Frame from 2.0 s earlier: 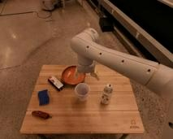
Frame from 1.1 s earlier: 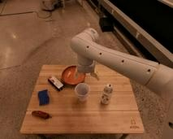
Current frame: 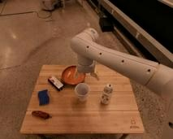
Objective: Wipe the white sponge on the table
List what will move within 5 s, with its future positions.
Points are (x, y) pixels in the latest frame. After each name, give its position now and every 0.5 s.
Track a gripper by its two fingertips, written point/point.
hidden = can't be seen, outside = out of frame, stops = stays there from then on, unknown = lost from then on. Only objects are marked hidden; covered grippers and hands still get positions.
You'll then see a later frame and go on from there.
robot's right gripper: (95, 81)/(75, 80) (92, 81)/(71, 82) (74, 85)/(54, 91) (64, 92)/(44, 98) (61, 94)/(42, 98) (61, 94)/(42, 98) (56, 92)/(38, 96) (52, 93)/(35, 98) (51, 94)/(33, 99) (48, 95)/(34, 99) (42, 97)/(38, 98)

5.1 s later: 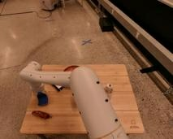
blue sponge: (42, 98) (50, 99) (53, 103) (48, 105) (42, 103) (43, 97) (50, 92) (56, 95) (56, 102) (51, 102) (47, 102)
black and white carton: (56, 83) (56, 83) (56, 83) (56, 83) (56, 83) (56, 83) (58, 83) (63, 84) (65, 84) stops
robot's right gripper: (41, 97)/(39, 98) (49, 97)/(48, 97) (53, 101)/(52, 102) (45, 104)/(44, 105) (40, 102)/(39, 102) (41, 95)/(40, 95) (49, 91)/(48, 91) (56, 92)/(55, 93) (55, 100)/(53, 101) (52, 100)/(41, 105) (52, 97)/(34, 104)

